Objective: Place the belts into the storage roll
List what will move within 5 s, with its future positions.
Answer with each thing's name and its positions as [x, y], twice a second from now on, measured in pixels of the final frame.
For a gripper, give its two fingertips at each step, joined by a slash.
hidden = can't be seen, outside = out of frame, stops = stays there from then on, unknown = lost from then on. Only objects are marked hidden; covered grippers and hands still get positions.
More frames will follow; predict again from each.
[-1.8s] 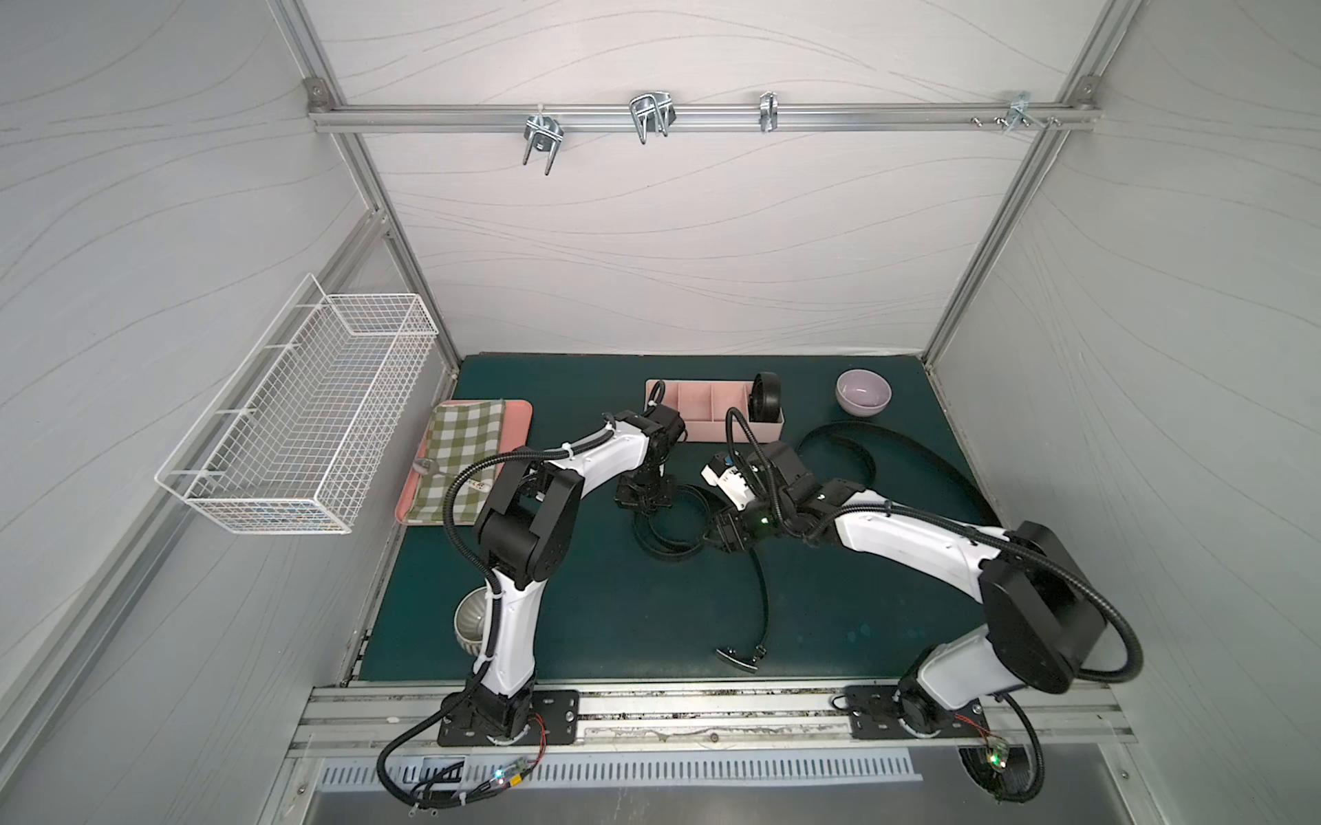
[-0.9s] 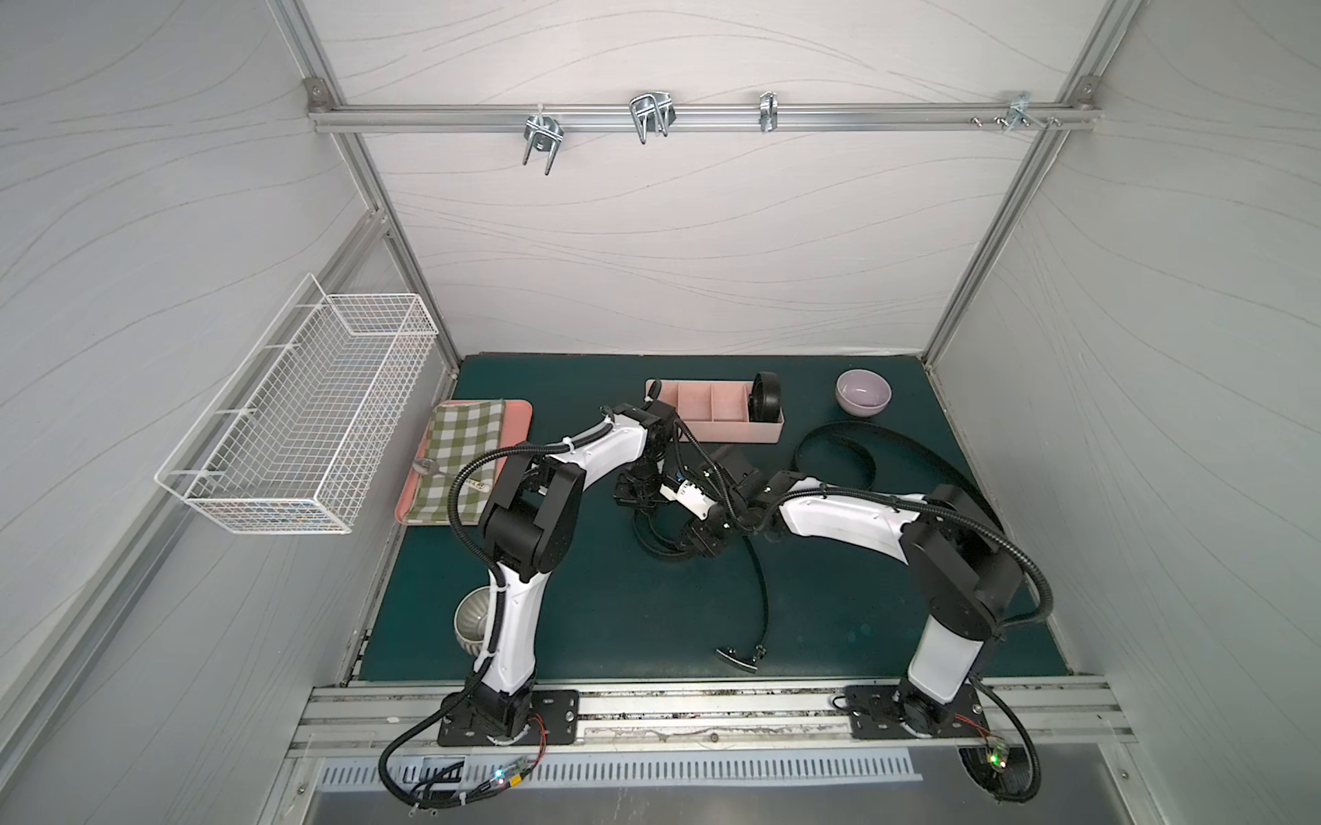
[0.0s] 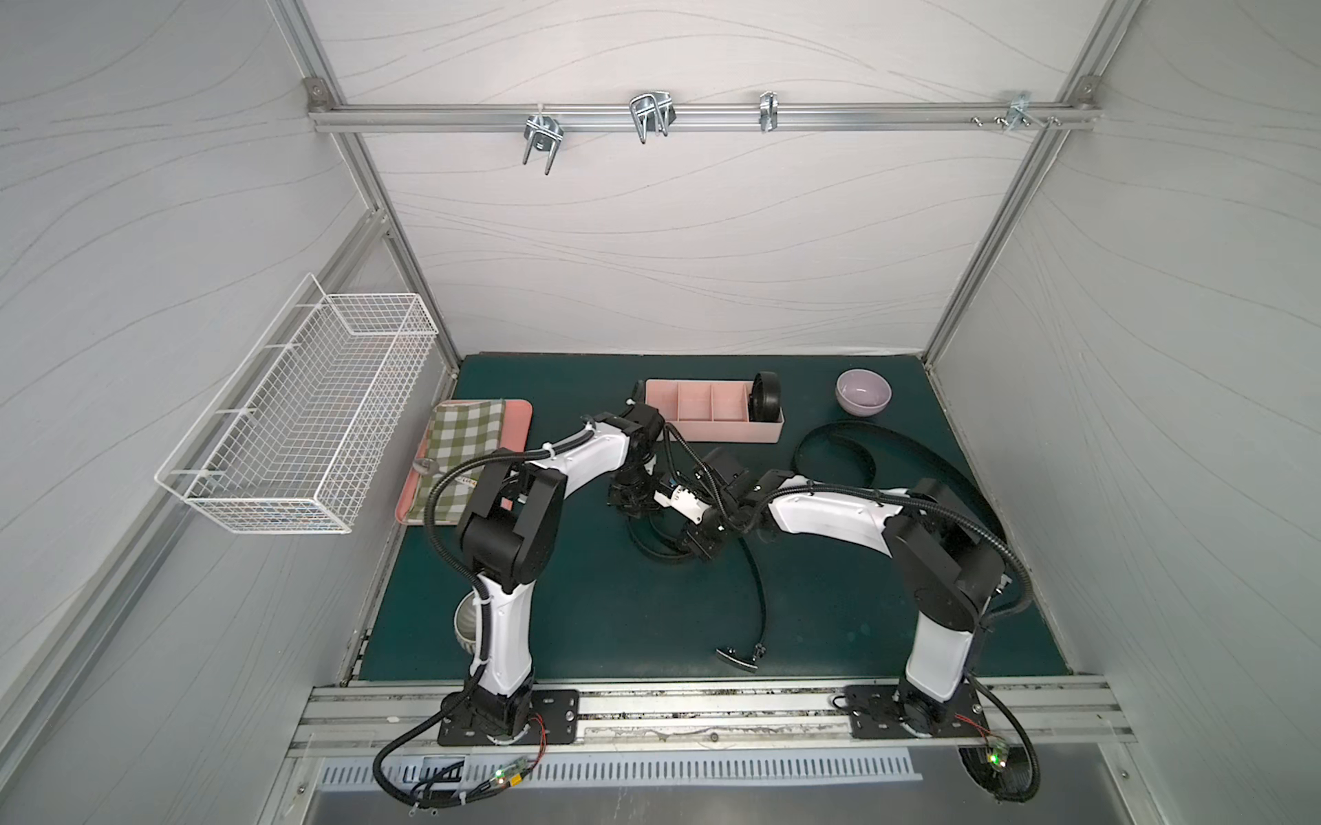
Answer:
black belt with buckle: [694, 549] [694, 549] [698, 544] [698, 544] [698, 542] [684, 537] [673, 543] [671, 549] [673, 555] [673, 573] [678, 579]
left gripper: [627, 514]/[640, 518] [665, 547]/[665, 526] [737, 654]/[749, 631] [740, 657]/[759, 643] [737, 652]/[749, 646] [654, 605]/[665, 603] [605, 544]/[615, 544] [601, 492]/[611, 492] [611, 484]/[621, 483] [611, 538]/[621, 534] [621, 574]/[631, 573]
right gripper: [683, 542]/[696, 553] [689, 538]/[700, 547] [700, 532]/[710, 540] [703, 534]/[713, 542] [706, 534]/[716, 542] [712, 531]/[722, 539] [705, 556]/[716, 564] [701, 586]/[711, 594] [706, 594]/[716, 602] [708, 596]/[718, 604] [717, 605]/[727, 614]

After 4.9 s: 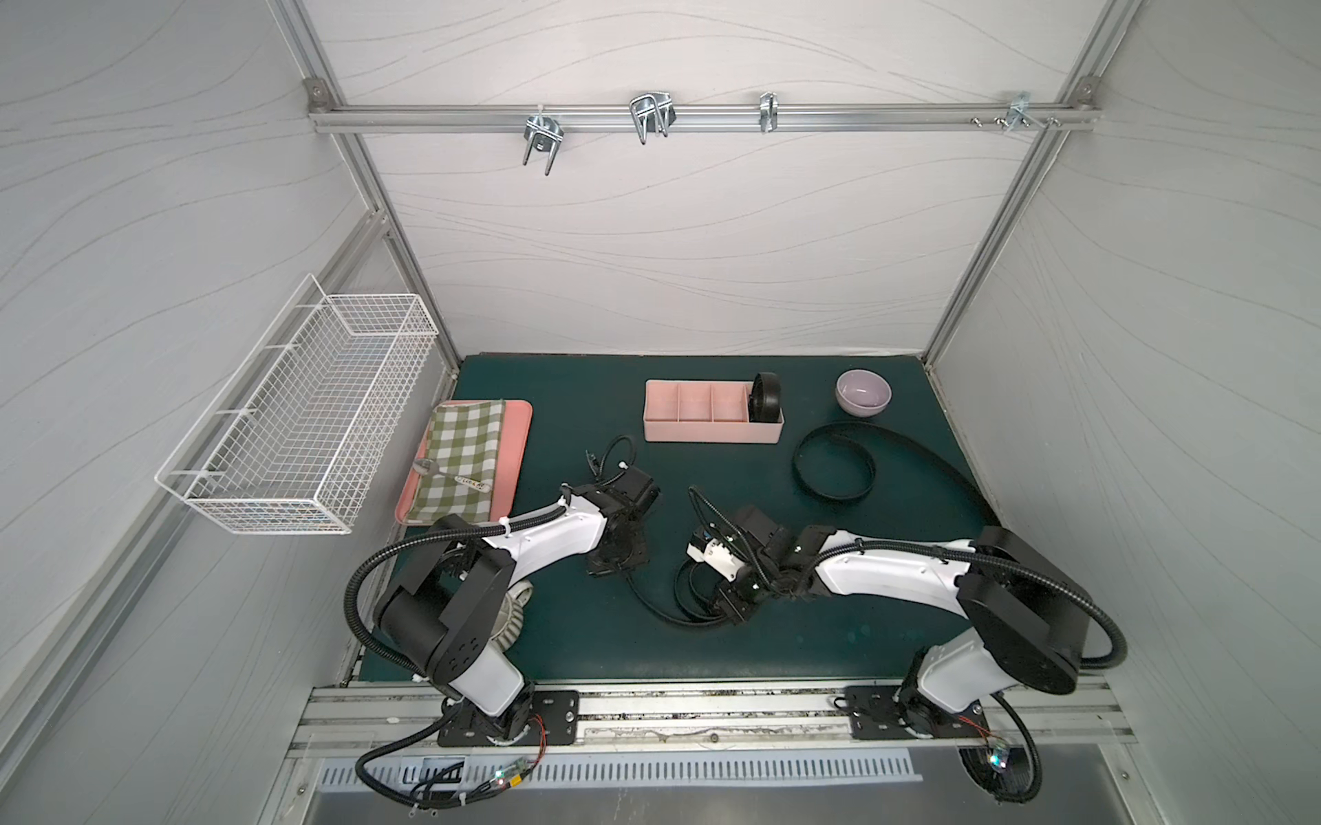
black belt with buckle: [675, 577] [688, 587] [701, 596] [709, 580] [702, 572] stops
left gripper: [617, 569]/[627, 567] [634, 595]/[644, 594] [651, 620]/[661, 622] [661, 561]/[671, 564] [669, 520]/[679, 524] [697, 502]/[708, 506] [674, 490]/[692, 492] [641, 496]/[663, 492] [625, 573]/[621, 551] [634, 604]/[634, 582] [638, 629]/[644, 606]
right gripper: [714, 604]/[724, 613] [728, 610]/[739, 618] [742, 616]/[753, 624] [742, 622]/[752, 632] [708, 638]/[718, 646] [693, 650]/[703, 658] stops

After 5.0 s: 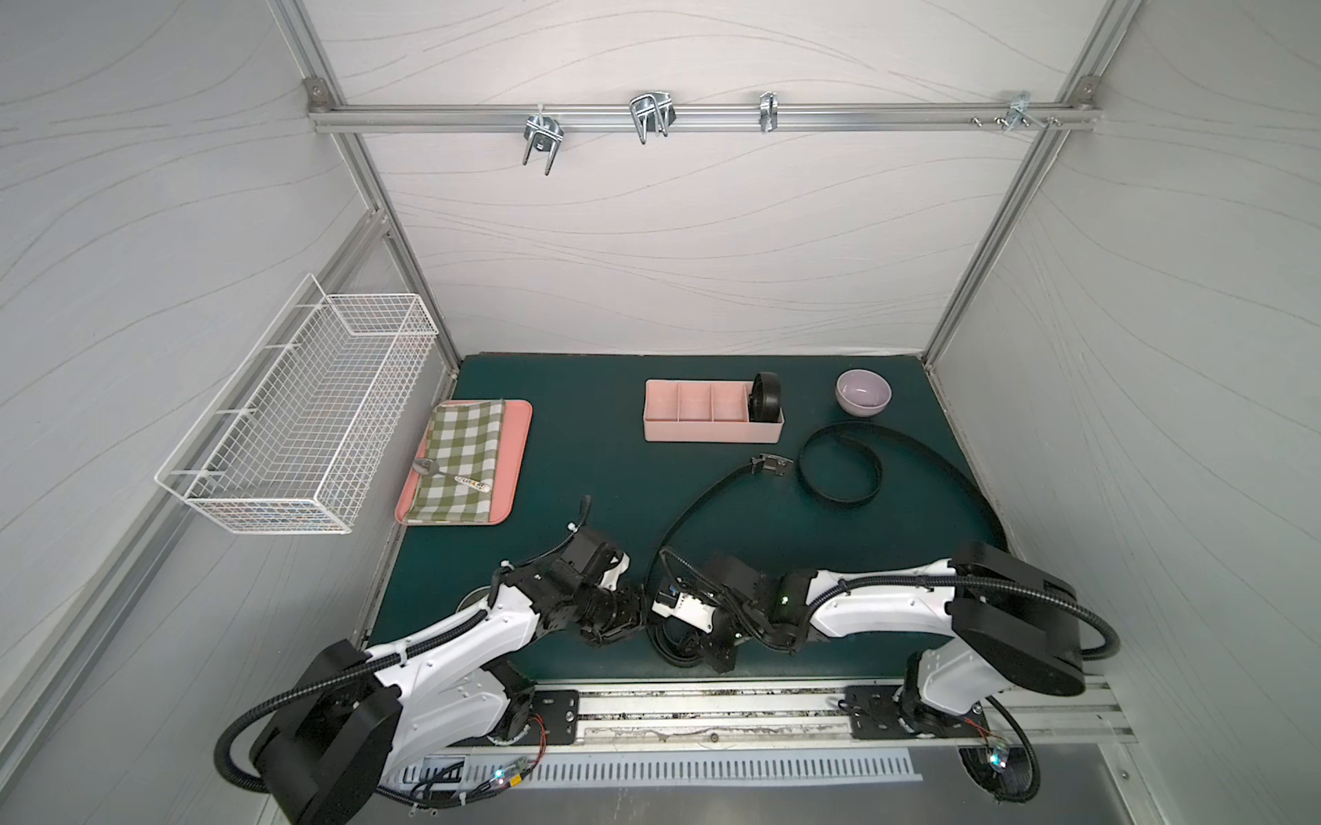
black belt with buckle: [698, 575] [700, 574] [701, 573] [687, 576] [670, 579] [667, 578] [666, 575] [671, 555] stops
left gripper: [638, 629]/[644, 606] [643, 630]/[651, 610] [648, 631]/[659, 613] [637, 632]/[649, 621] [621, 632]/[633, 628] [617, 630]/[630, 626] [614, 623]/[626, 619] [611, 591]/[624, 589] [623, 554]/[635, 552] [630, 531]/[643, 529] [632, 530]/[644, 528]
right gripper: [698, 648]/[708, 656] [699, 647]/[709, 656] [700, 646]/[712, 656] [705, 570]/[722, 587] [704, 476]/[722, 493] [706, 494]/[721, 505] [715, 504]/[729, 511] [729, 503]/[744, 512] [729, 524]/[738, 538] [721, 528]/[728, 544] [702, 523]/[710, 537]

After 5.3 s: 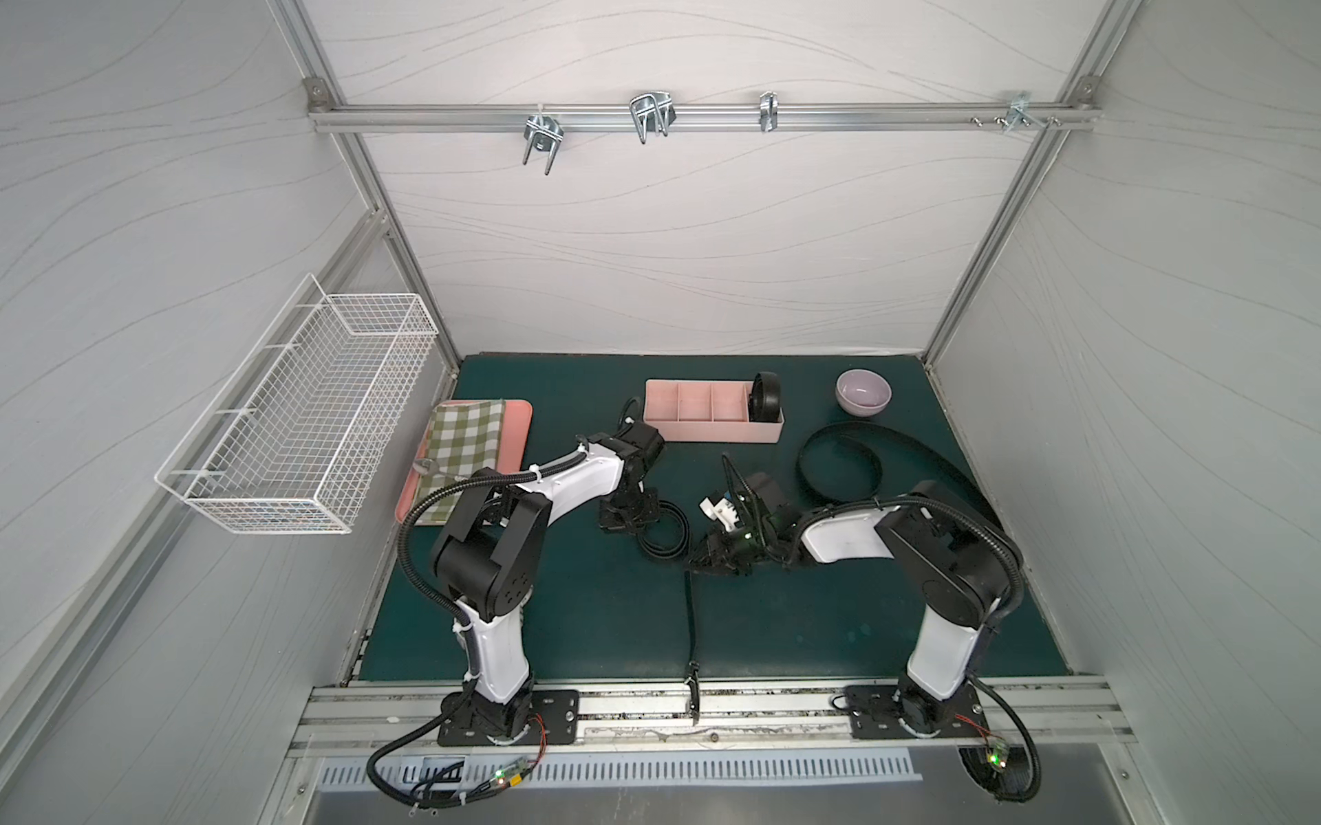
black belt with buckle: [673, 563] [688, 558] [695, 556] [700, 555] [708, 559] [717, 565] [726, 564] [735, 560] stops
left gripper: [632, 530]/[644, 528] [654, 525]/[666, 525] [664, 525]/[677, 525] [672, 526]/[684, 526] [686, 535]/[698, 533] [711, 544]/[716, 530] [721, 576]/[729, 559] [719, 625]/[739, 617] [702, 599]/[716, 601] [694, 577]/[705, 582] [706, 583]/[714, 579]
right gripper: [689, 557]/[698, 571] [717, 535]/[723, 549] [725, 529]/[732, 542] [728, 528]/[737, 539] [732, 530]/[743, 538] [742, 535]/[753, 541] [753, 536]/[764, 542] [764, 534]/[774, 541] [763, 544]/[773, 550] stops

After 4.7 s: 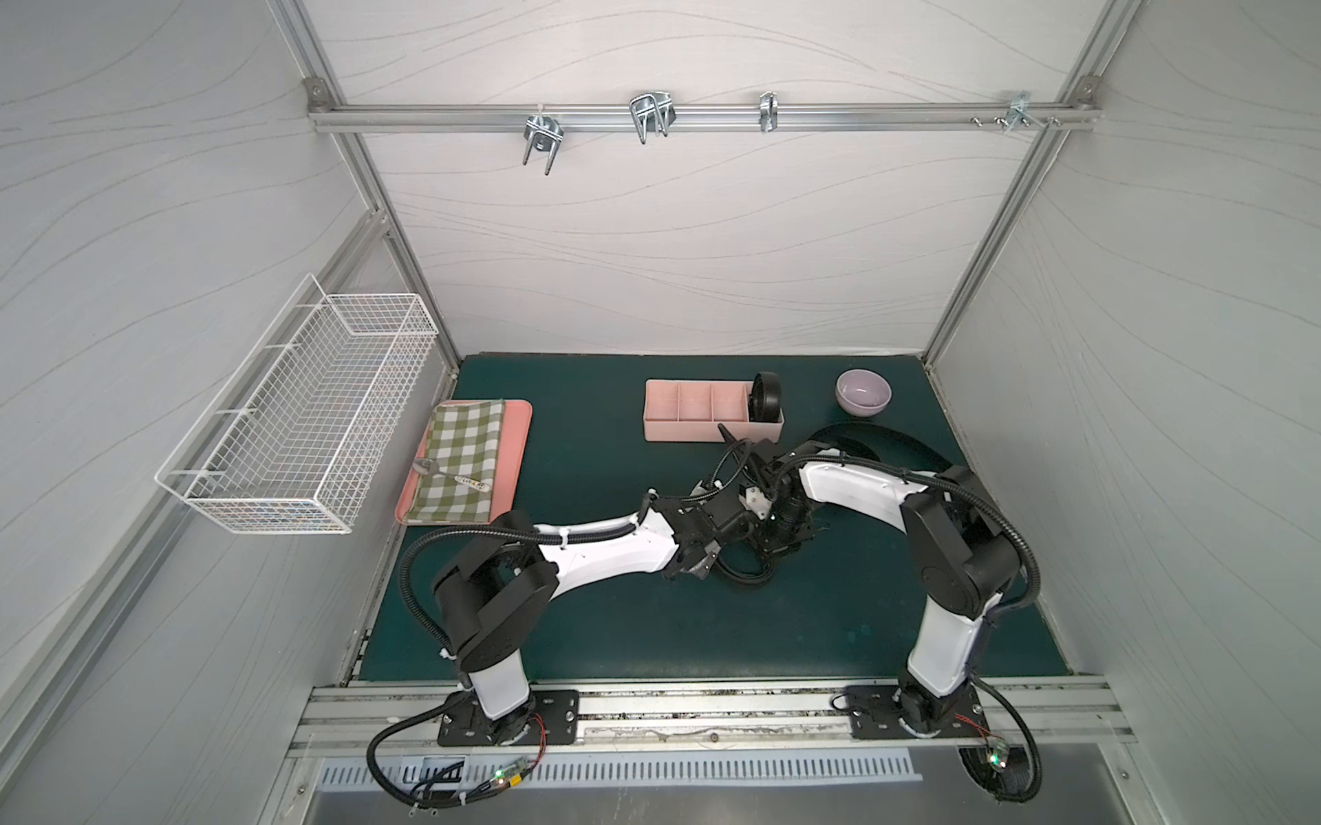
black belt with buckle: [741, 549] [740, 562] [739, 572] [742, 573] [743, 573] [743, 574] [744, 574] [740, 582] [724, 570] [706, 546] [702, 549]
left gripper: [694, 569]/[704, 573] [714, 592]/[721, 583] [729, 607]/[734, 588] [709, 598]/[730, 584] [708, 589]/[727, 580] [710, 582]/[726, 577] [710, 579]/[724, 574] [706, 579]/[719, 576] [689, 559]/[702, 556] [669, 536]/[682, 532] [664, 538]/[676, 534]
right gripper: [757, 551]/[768, 557] [756, 551]/[767, 557] [755, 551]/[766, 557] [757, 552]/[767, 559] [757, 553]/[768, 559] [758, 554]/[769, 560] [763, 548]/[775, 558] [773, 530]/[782, 544] [766, 544]/[782, 563] [732, 618]/[760, 636] [716, 578]/[749, 577]

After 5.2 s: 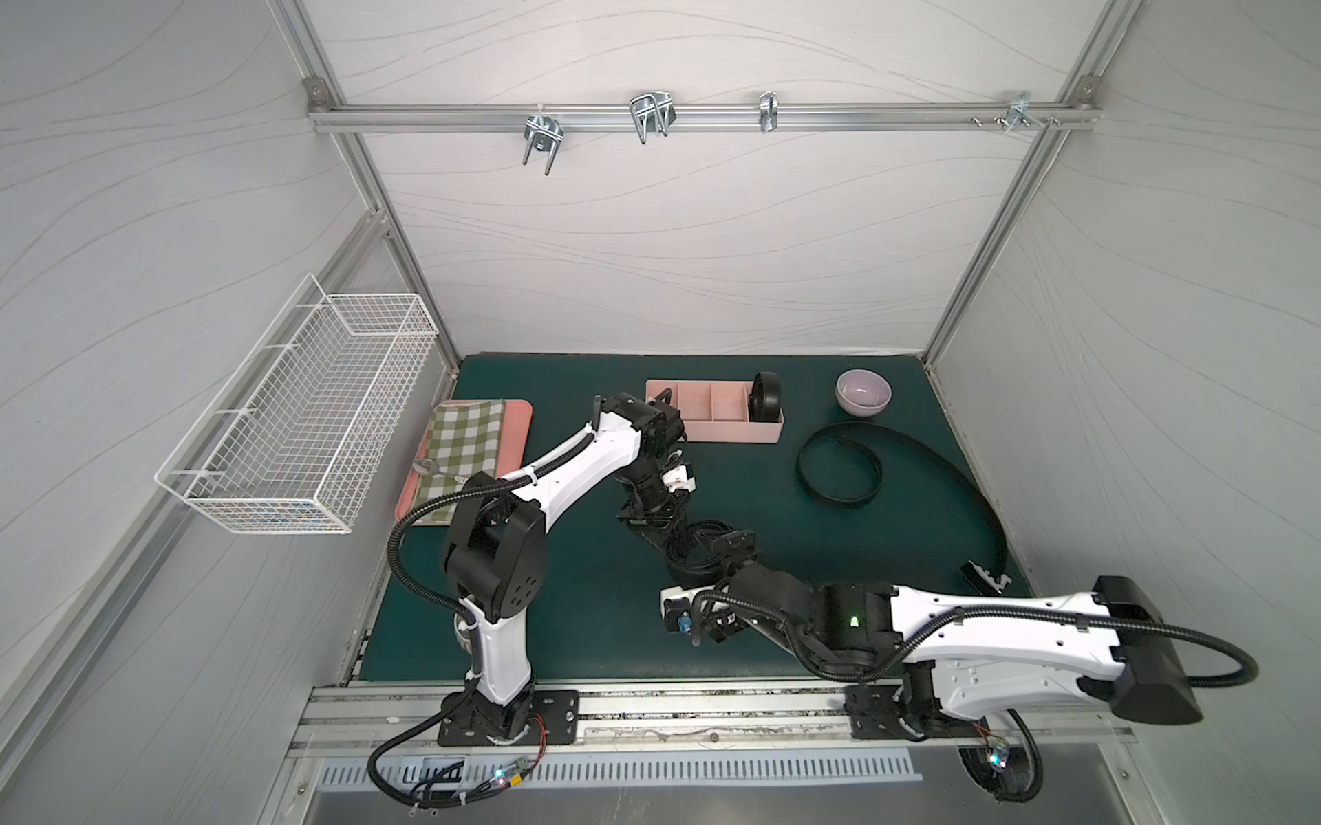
black belt with buckle: [702, 551] [704, 547] [704, 549] [720, 542] [751, 490] [748, 464] [730, 423] [717, 401] [711, 401] stops
left gripper: [663, 538]/[675, 534] [665, 536]/[677, 532] [665, 538]/[677, 534] [664, 510]/[689, 502] [643, 495]/[646, 478] [637, 510]/[637, 489] [632, 523]/[632, 503] stops
right gripper: [712, 549]/[747, 540] [710, 559]/[743, 549] [708, 555]/[735, 544] [706, 534]/[727, 531] [715, 483]/[732, 494] [717, 457]/[734, 472] [703, 413]/[719, 428] [693, 393]/[710, 407] stops

